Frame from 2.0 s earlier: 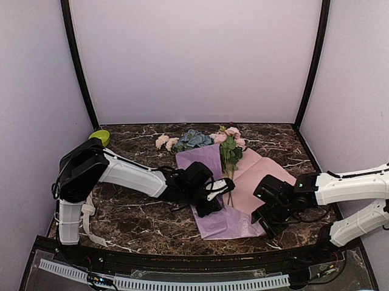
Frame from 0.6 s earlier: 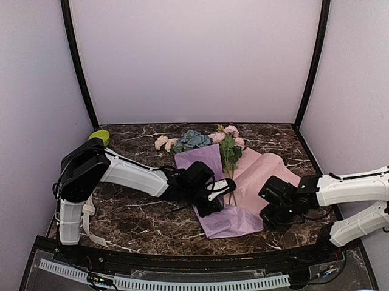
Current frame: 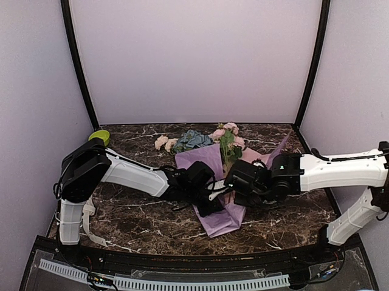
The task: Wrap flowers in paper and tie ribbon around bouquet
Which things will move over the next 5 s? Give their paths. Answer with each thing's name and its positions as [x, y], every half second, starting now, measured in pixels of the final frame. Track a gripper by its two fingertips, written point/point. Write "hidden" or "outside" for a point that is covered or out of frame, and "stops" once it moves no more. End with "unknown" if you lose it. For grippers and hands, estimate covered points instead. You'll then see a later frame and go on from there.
purple and pink wrapping paper: [225, 182] [218, 182] [212, 182] [211, 185] [209, 185] [209, 185] [209, 185] [207, 186] [202, 189] stops
robot's left gripper: [221, 208]/[222, 210] [222, 208]/[223, 210] [216, 207]/[219, 210] [183, 173]/[190, 176] [175, 188]/[183, 189] [196, 185]/[201, 184] [198, 187]/[204, 187] [194, 191]/[195, 191] [182, 199]/[182, 199] stops
robot's right gripper: [244, 197]/[244, 197] [222, 212]/[222, 212] [212, 226]/[212, 226] [211, 232]/[211, 232] [210, 233]/[210, 232] [210, 233]/[210, 232] [210, 233]/[210, 232] [208, 233]/[210, 231] [204, 235]/[213, 221] [193, 219]/[195, 216] [185, 253]/[185, 252]

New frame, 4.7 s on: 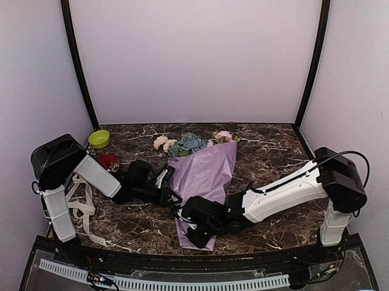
robot's left gripper: [180, 200]/[181, 200] [180, 200]/[180, 200] [180, 199]/[181, 199] [164, 177]/[170, 182] [177, 192]/[182, 195] [180, 198]/[184, 200] stops
robot's right gripper: [189, 237]/[189, 236] [187, 236]/[187, 236] [187, 236]/[187, 236] [187, 234]/[187, 234] [184, 234]/[185, 234] [185, 240]/[185, 240] [193, 241]/[194, 241] [202, 244]/[202, 243] [206, 244]/[206, 243] [223, 203]/[234, 203] [219, 184]/[220, 184]

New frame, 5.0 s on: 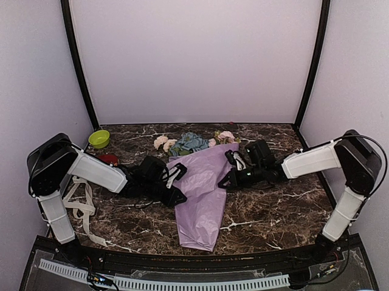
cream ribbon: [83, 207] [83, 207] [83, 207] [83, 207] [83, 207] [83, 207] [83, 207] [84, 207] [84, 206] [85, 205] [94, 192]
robot's left gripper: [181, 197]/[185, 200] [181, 197]/[185, 200] [181, 197]/[185, 200] [181, 197]/[184, 200] [180, 198]/[184, 200] [179, 198]/[183, 201] [165, 194]/[171, 196] [92, 185]/[110, 177] [80, 224]/[99, 209] [90, 228]/[91, 228] [78, 106]/[79, 106]
robot's right gripper: [219, 185]/[220, 185] [250, 176]/[251, 176] [226, 188]/[226, 188] [235, 186]/[235, 186] [212, 206]/[213, 206] [205, 198]/[205, 198] [181, 223]/[181, 223] stops

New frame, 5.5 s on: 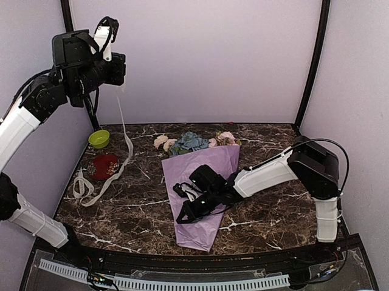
purple and pink wrapping paper: [201, 190] [201, 190] [201, 190] [201, 190] [201, 190] [200, 190] [198, 190] [195, 187] [191, 183] [188, 177] [189, 177]
pink flowers: [223, 145] [223, 145] [223, 145] [223, 145] [223, 145] [223, 145] [222, 145] [221, 145] [219, 141] [214, 137] [212, 136]
blue flower: [189, 144] [189, 144] [189, 144] [189, 144] [189, 144] [189, 144] [189, 144] [188, 143] [185, 141] [182, 139] [181, 139]
cream ribbon: [105, 176] [109, 189] [108, 194] [108, 195] [108, 195] [108, 194] [108, 194] [122, 199] [132, 203] [148, 211] [164, 217]
robot's left gripper: [123, 59]/[124, 59] [162, 187]/[162, 187] [175, 207]/[176, 207] [180, 201]/[180, 201] [179, 202]/[180, 202] [180, 202]/[180, 202] [180, 202]/[180, 202] [158, 201]/[159, 201] [169, 267]/[169, 267] [235, 238]/[235, 239] [224, 205]/[228, 234]
robot's right gripper: [179, 222]/[179, 222] [178, 222]/[178, 222] [178, 221]/[179, 221] [189, 216]/[193, 215] [220, 205]/[232, 211] [203, 199]/[211, 207] [202, 204]/[203, 205] [203, 202]/[204, 203] [198, 194]/[198, 194] [196, 189]/[196, 189] [199, 190]/[200, 190]

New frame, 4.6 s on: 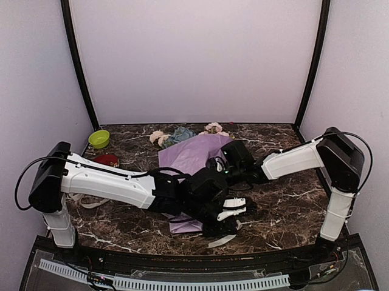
purple and pink wrapping paper: [188, 176] [190, 179] [192, 188] [193, 191] stops
pink flowers: [212, 136] [212, 137] [212, 142] stops
cream ribbon: [153, 213] [166, 218] [170, 218] [170, 218] [171, 218] [171, 219] [171, 221] [169, 213] [203, 192] [212, 189] [191, 200]
robot's left gripper: [236, 225]/[236, 232] [215, 194]/[221, 225] [177, 193]/[188, 203] [172, 207]/[181, 215] [173, 209]/[182, 217] [172, 210]/[181, 217] [172, 210]/[181, 218] [172, 210]/[181, 218] [172, 210]/[181, 217] [173, 210]/[182, 217] [170, 210]/[180, 218]
robot's right gripper: [197, 188]/[197, 189] [201, 192]/[201, 192] [197, 201]/[198, 201] [200, 207]/[204, 209] [212, 214]/[221, 214] [220, 244]/[229, 238] [223, 252]/[227, 248] [238, 213]/[238, 213] [291, 109]/[291, 110] [195, 115]/[196, 115] [177, 179]/[177, 179]

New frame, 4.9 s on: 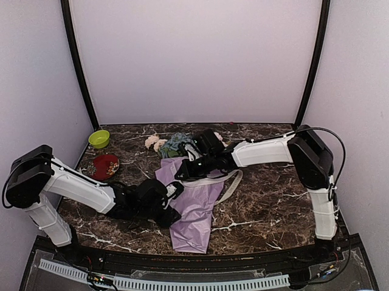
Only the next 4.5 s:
cream ribbon: [193, 199] [180, 201] [180, 201] [180, 201] [181, 201] [189, 194] [195, 197] stops
robot's left gripper: [172, 210]/[180, 218] [127, 172]/[145, 171] [81, 198]/[100, 183] [83, 208]/[93, 197] [95, 197]/[95, 196] [151, 151]/[151, 151] [201, 190]/[201, 190] [195, 194]/[195, 194] [192, 195]/[193, 196] [192, 190]/[192, 191]
robot's right gripper: [175, 178]/[176, 178] [181, 184]/[181, 184] [180, 185]/[180, 185] [180, 186]/[180, 186] [180, 186]/[180, 186] [179, 184]/[179, 184] [177, 181]/[178, 181] [176, 178]/[179, 178] [177, 165]/[187, 165] [201, 182]/[209, 182]

